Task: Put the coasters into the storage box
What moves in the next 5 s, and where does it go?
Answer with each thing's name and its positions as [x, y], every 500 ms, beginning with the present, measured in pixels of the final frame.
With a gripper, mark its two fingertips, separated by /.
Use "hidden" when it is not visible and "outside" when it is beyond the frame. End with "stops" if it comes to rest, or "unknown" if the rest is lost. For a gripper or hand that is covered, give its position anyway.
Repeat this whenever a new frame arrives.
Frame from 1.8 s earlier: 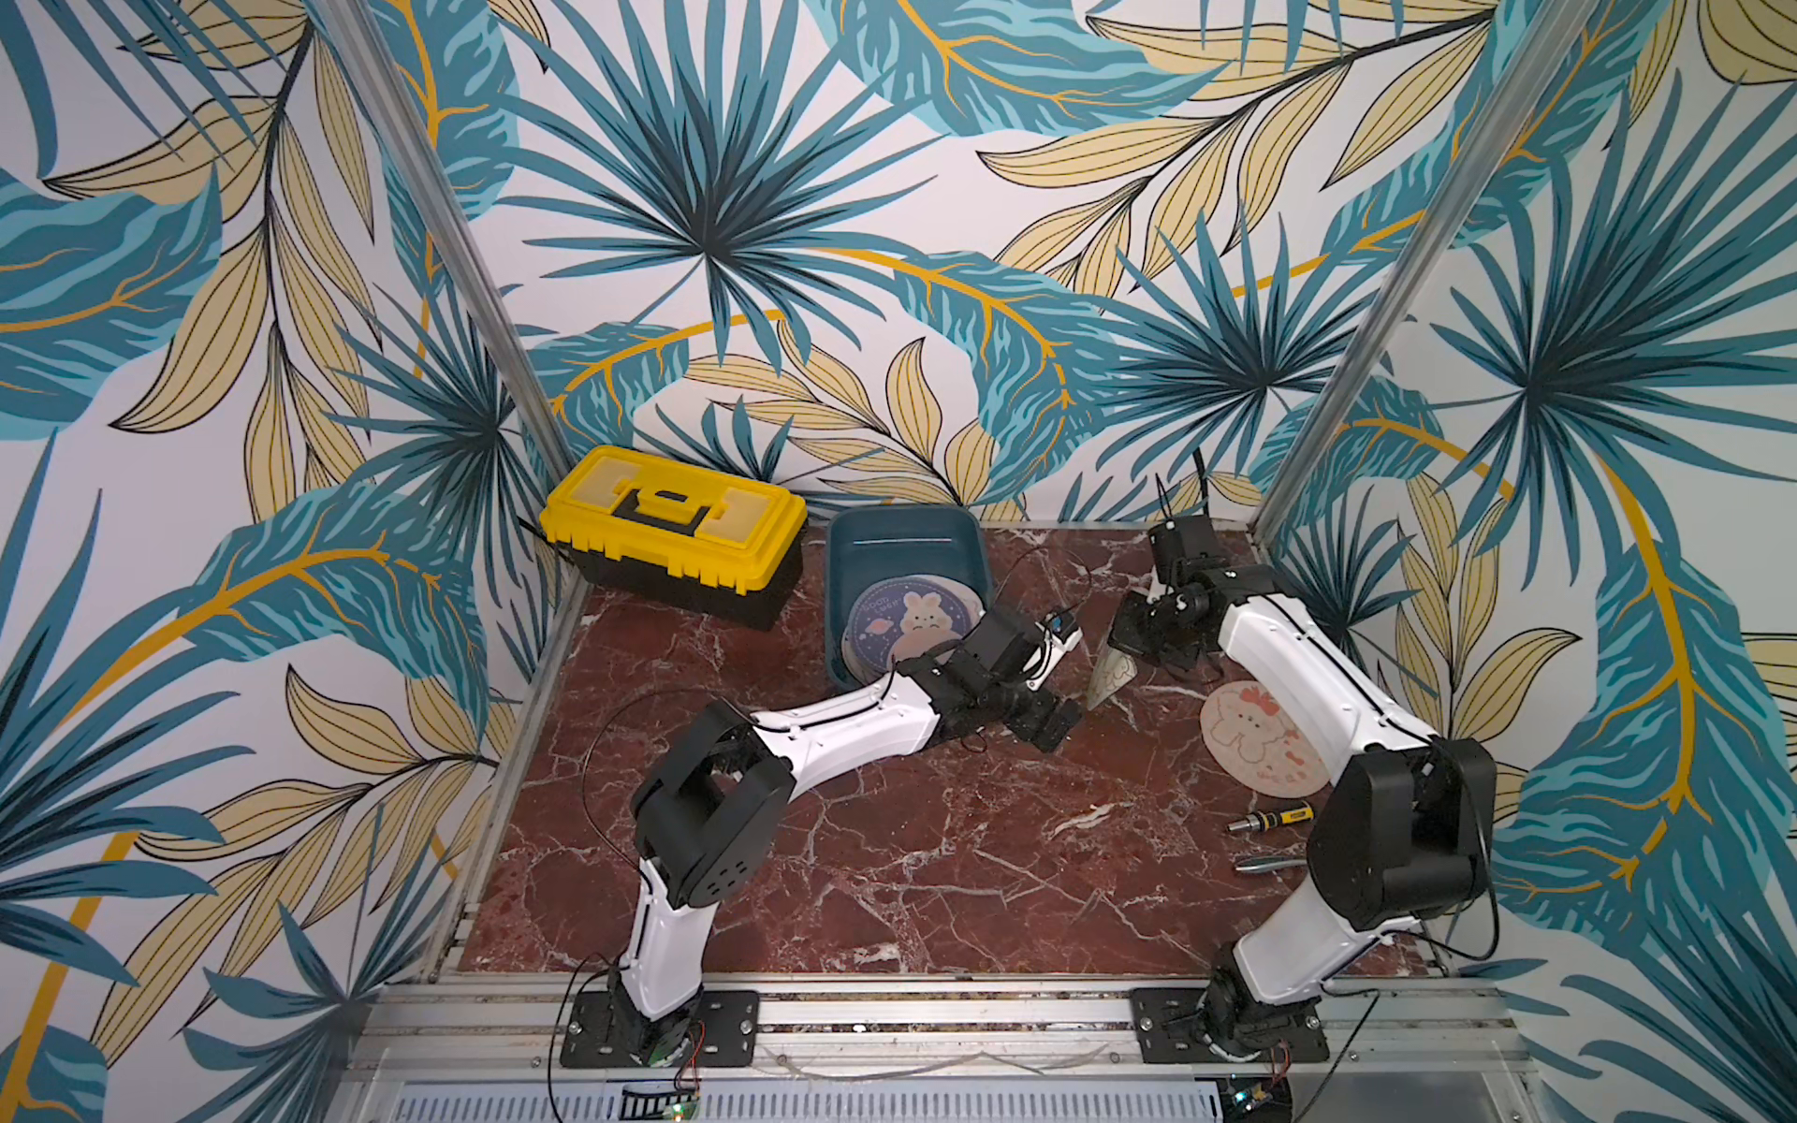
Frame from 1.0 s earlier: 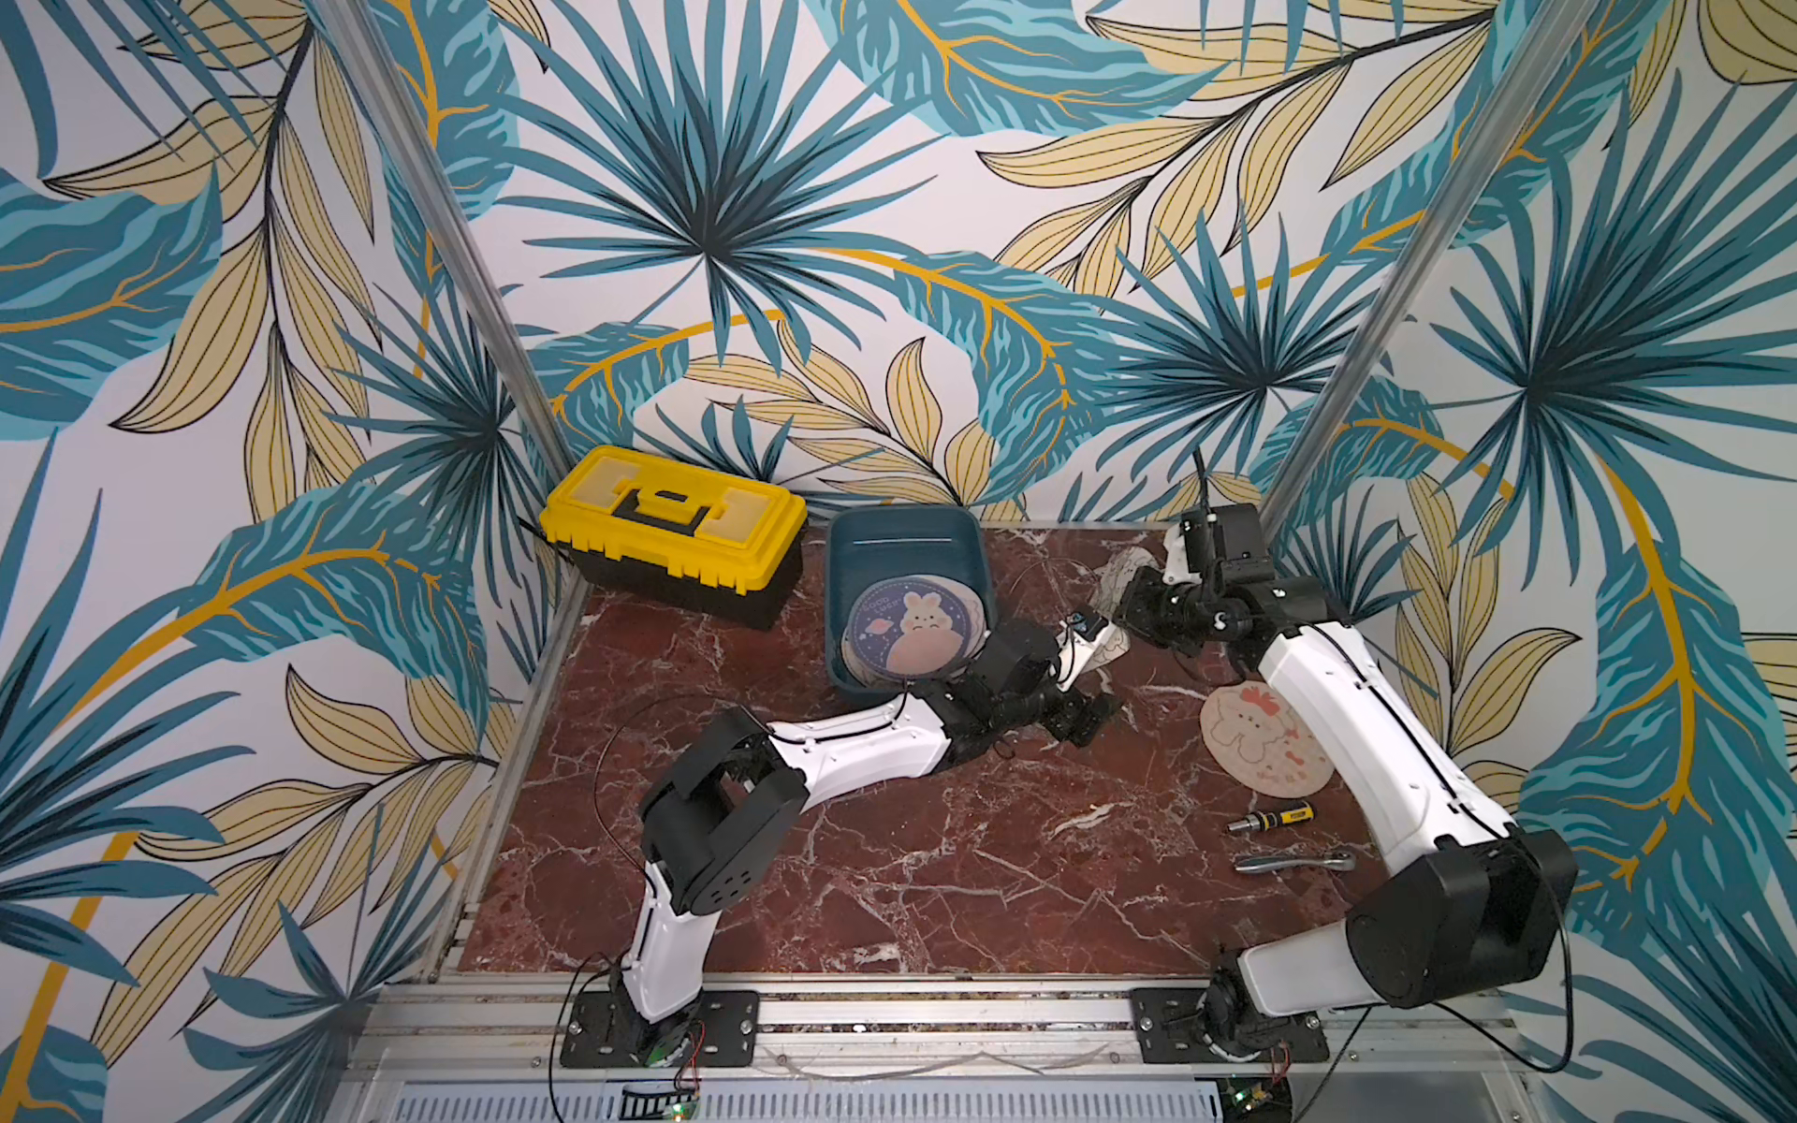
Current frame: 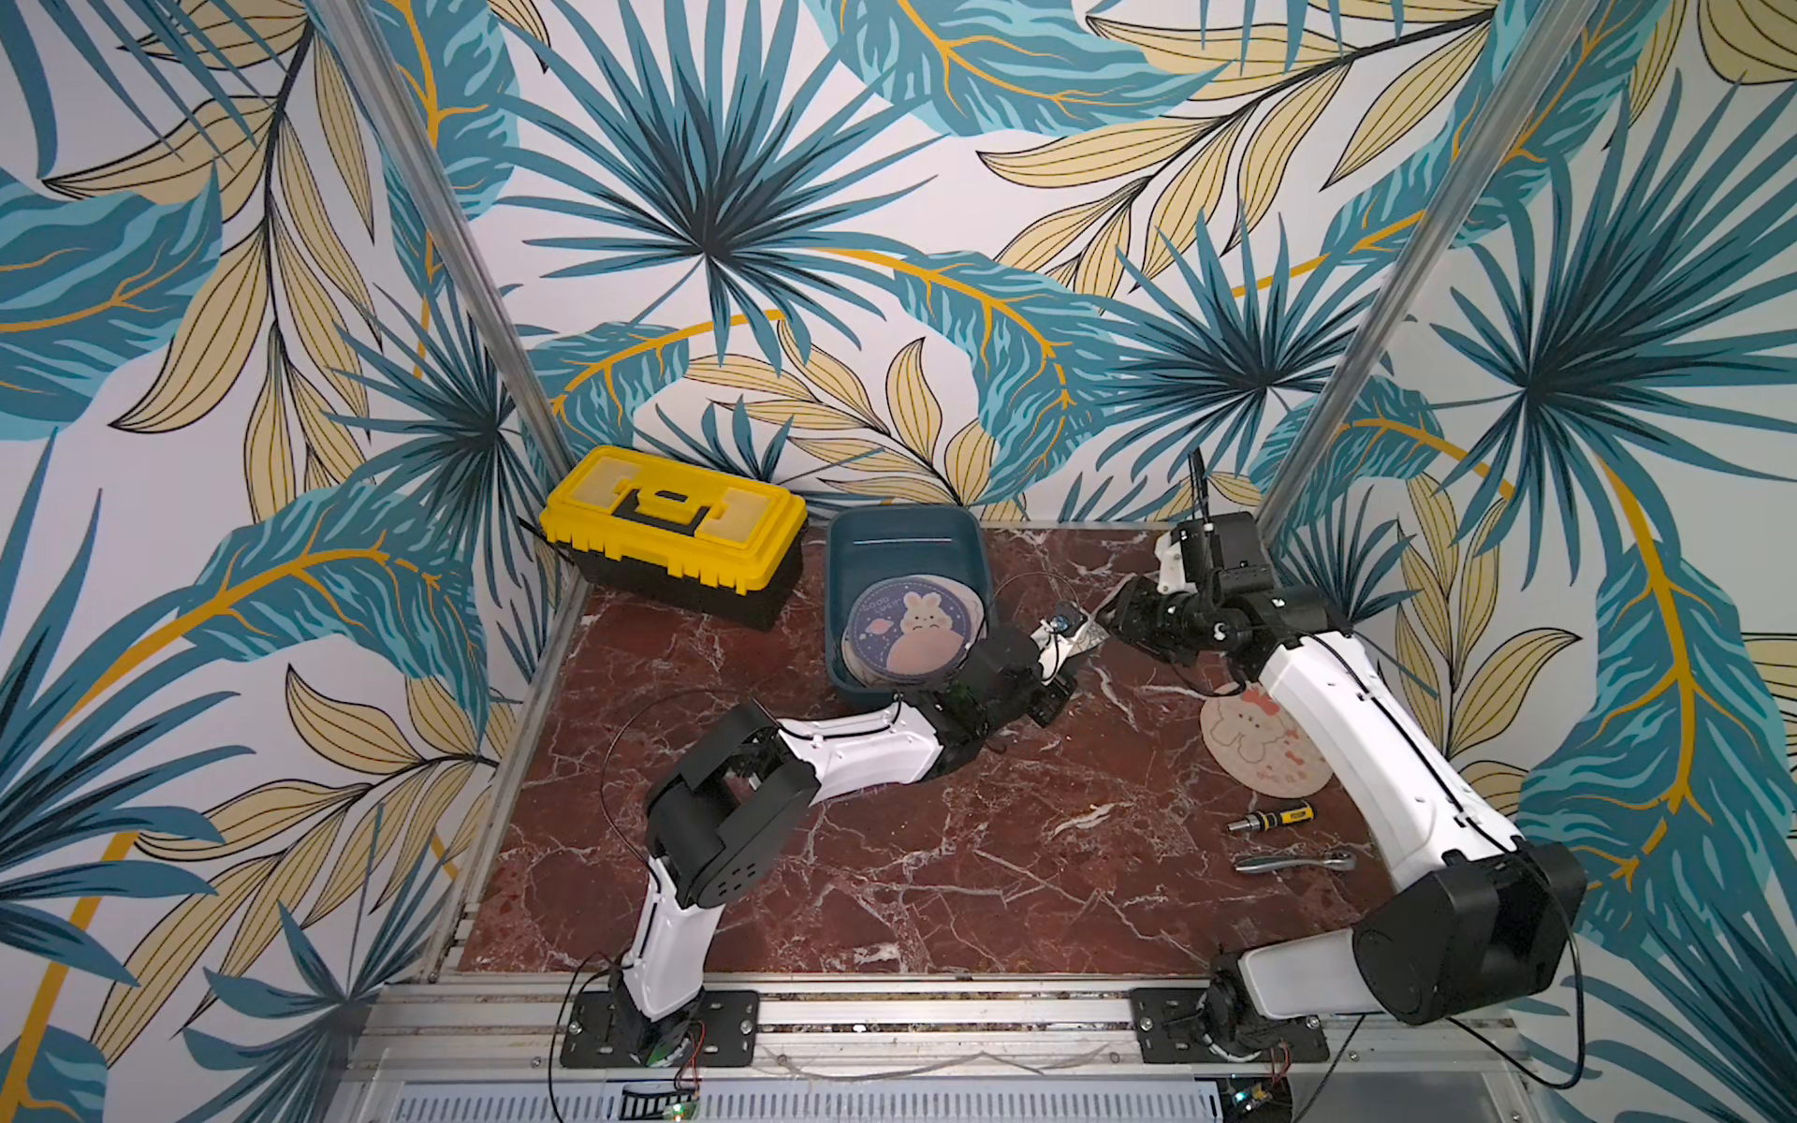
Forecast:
pale green patterned coaster: [1092, 623] [1030, 581] [933, 567] [900, 576] [899, 602] stops
robot's left gripper: [1067, 651]/[1068, 652] [984, 581]/[986, 582] [922, 560]/[923, 561] [895, 566]/[896, 567] [894, 625]/[901, 631] [875, 610]/[922, 640] [872, 599]/[929, 631] [882, 605]/[945, 632] [950, 627]/[1013, 654] [966, 642]/[1027, 672] [966, 644]/[1026, 673]
robot's right gripper: [1099, 616]/[1124, 630] [1106, 618]/[1141, 634] [1098, 626]/[1134, 643] [1093, 629]/[1129, 645] [1090, 633]/[1127, 649] [1101, 642]/[1142, 657] [1108, 658]/[1152, 673] [1118, 659]/[1163, 676] [1173, 673]/[1230, 700] [1180, 703]/[1235, 734] [1190, 711]/[1244, 740]

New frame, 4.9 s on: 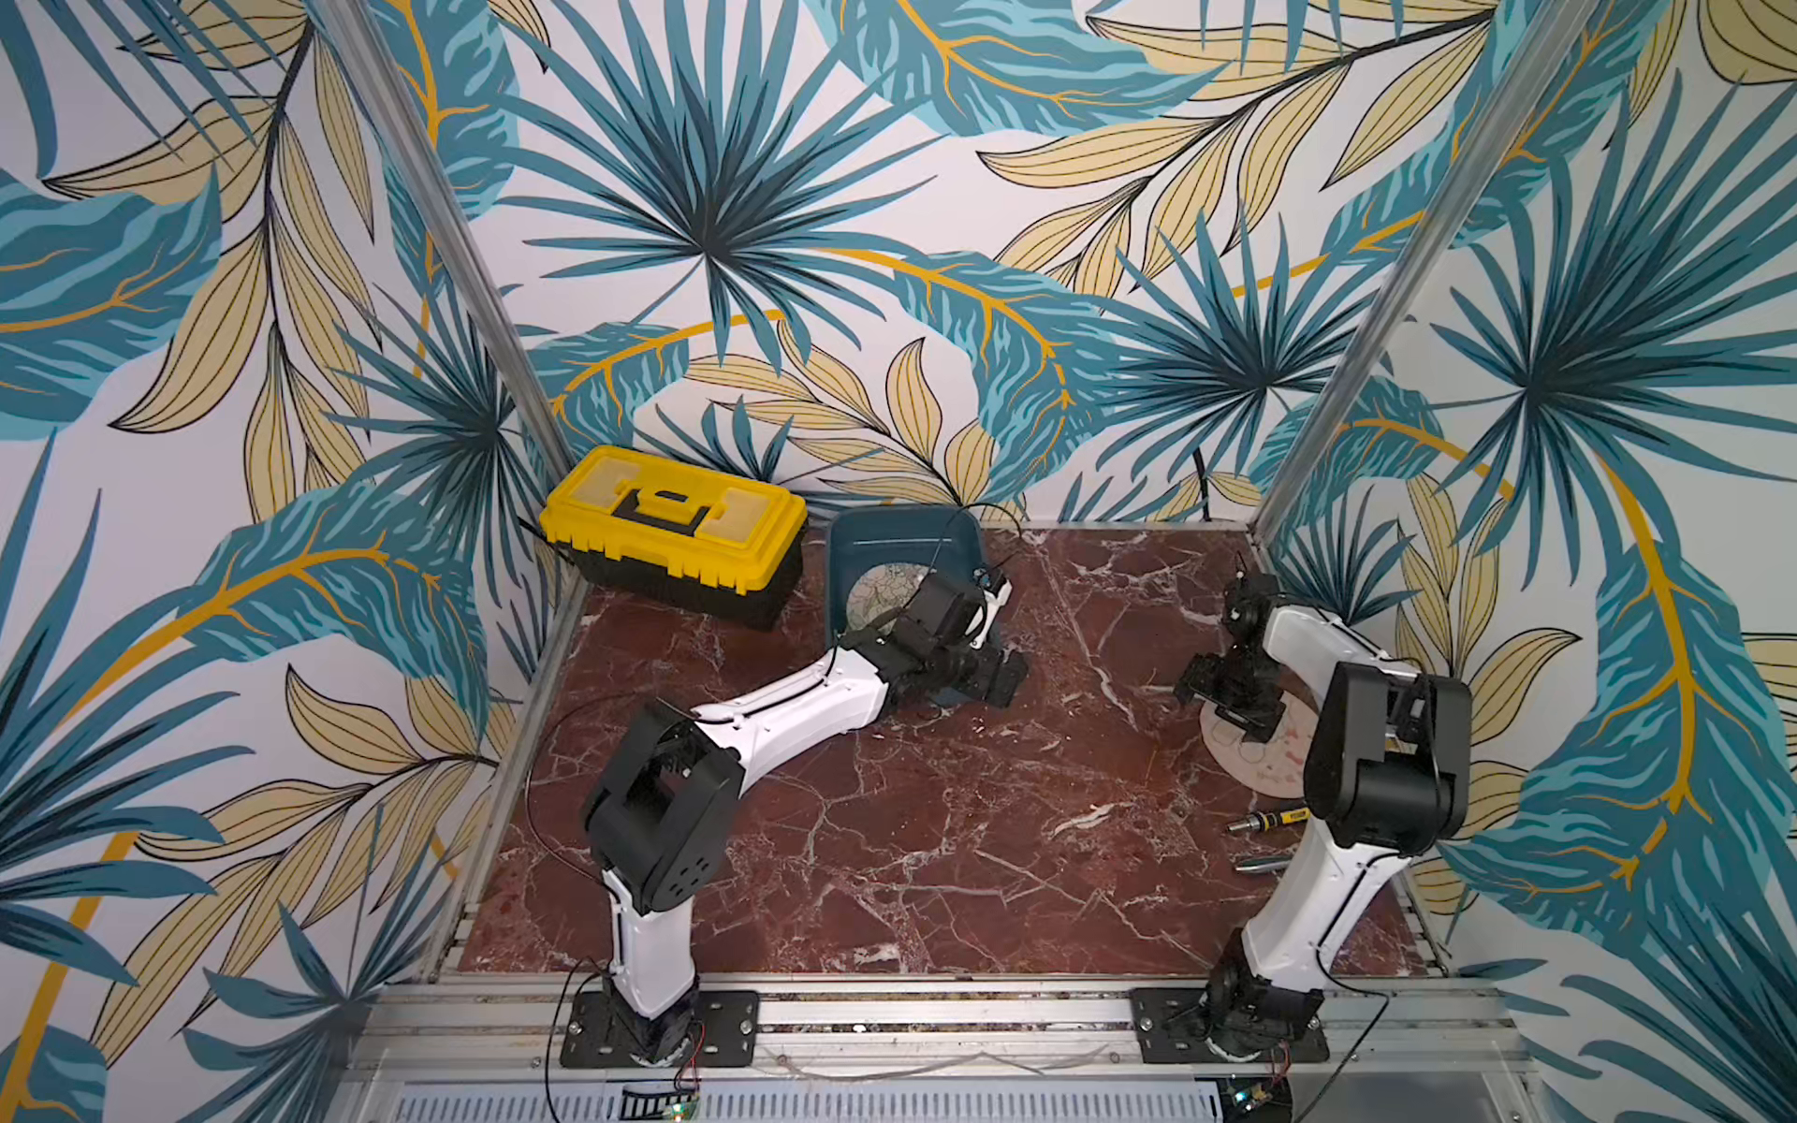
pink patterned coaster: [1266, 738] [1268, 738] [1273, 740] [1275, 741] [1275, 741] [1275, 741] [1275, 741] [1283, 744] [1283, 748] [1241, 730] [1132, 651]
robot's left gripper: [966, 643]/[1027, 672] [966, 647]/[1026, 676] [964, 646]/[1023, 675] [963, 646]/[1023, 675] [963, 646]/[1022, 675] [963, 645]/[1022, 676] [963, 645]/[1022, 676] [963, 645]/[1022, 676] [961, 643]/[1020, 674] [992, 645]/[1048, 685] [1039, 655]/[1093, 706]
robot's right gripper: [1187, 708]/[1242, 738] [1195, 719]/[1241, 743] [1210, 728]/[1221, 734] [1212, 729]/[1213, 729] [1209, 712]/[1244, 730] [1215, 692]/[1264, 720] [1214, 701]/[1258, 728] [1230, 716]/[1243, 724] [1239, 723]/[1240, 724] [1217, 690]/[1219, 691] [1140, 623]/[1141, 625]

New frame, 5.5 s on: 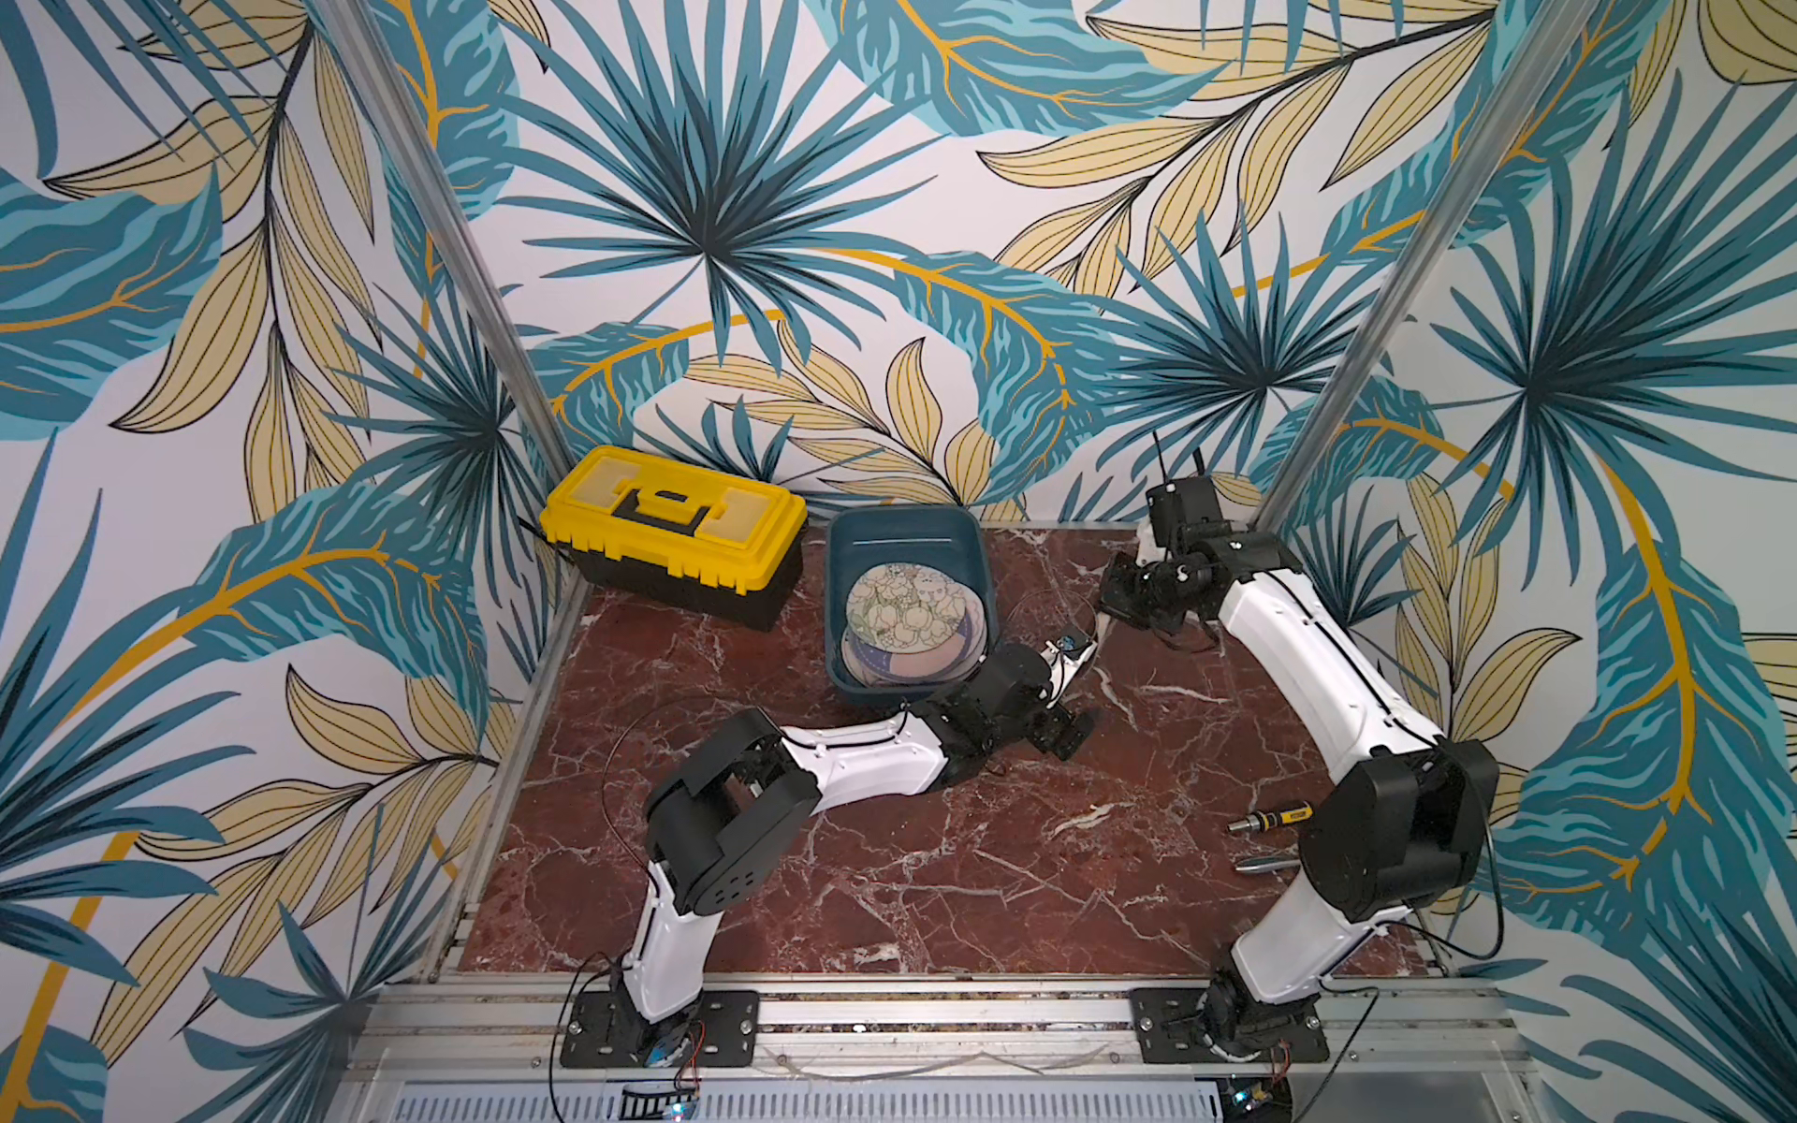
pink patterned coaster: [1095, 637] [1097, 626] [1098, 603] [1082, 598] [1033, 594] [985, 570] [949, 533] [941, 523] [927, 547] [908, 594] [901, 609]
robot's left gripper: [1045, 662]/[1098, 710] [1057, 633]/[1105, 671] [1078, 629]/[1085, 634] [1061, 621]/[1062, 622] [1030, 605]/[1032, 606] [990, 602]/[991, 602] [937, 559]/[938, 559] [953, 539]/[955, 540] [934, 552]/[935, 552] [887, 608]/[918, 602] [864, 613]/[926, 607]
robot's right gripper: [1103, 605]/[1105, 607] [1095, 599]/[1097, 600] [1092, 600]/[1094, 601] [1083, 598]/[1099, 605] [1082, 599]/[1142, 621] [1111, 600]/[1182, 623] [1107, 616]/[1179, 639] [1103, 625]/[1174, 647] stops

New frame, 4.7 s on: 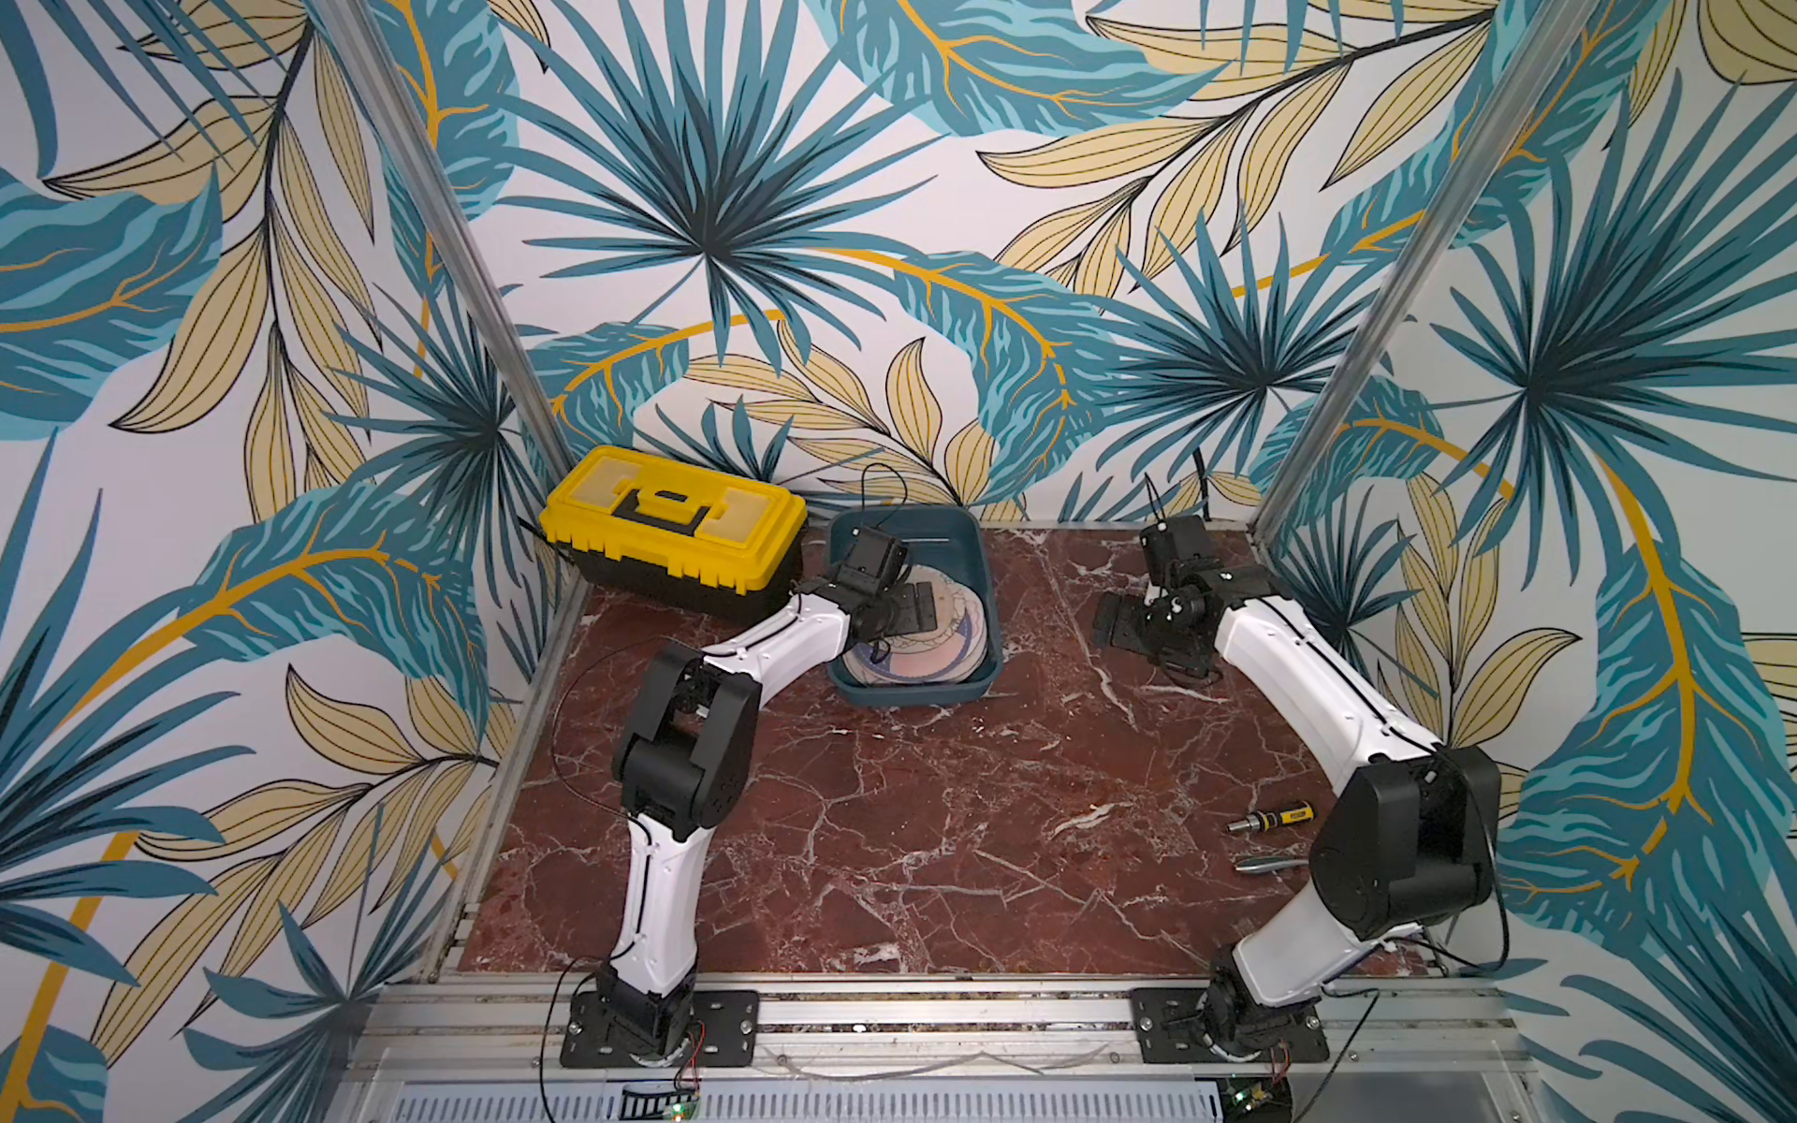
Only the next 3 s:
robot's left gripper: [870, 617]/[929, 608] [860, 602]/[924, 597] [788, 610]/[861, 613] [654, 649]/[733, 637] [640, 690]/[714, 676] stops
robot's right gripper: [1098, 636]/[1168, 657] [1107, 640]/[1178, 657] [1125, 678]/[1197, 686] [1132, 673]/[1204, 676] [1142, 680]/[1214, 689] [1154, 663]/[1226, 676] [1155, 665]/[1226, 679]

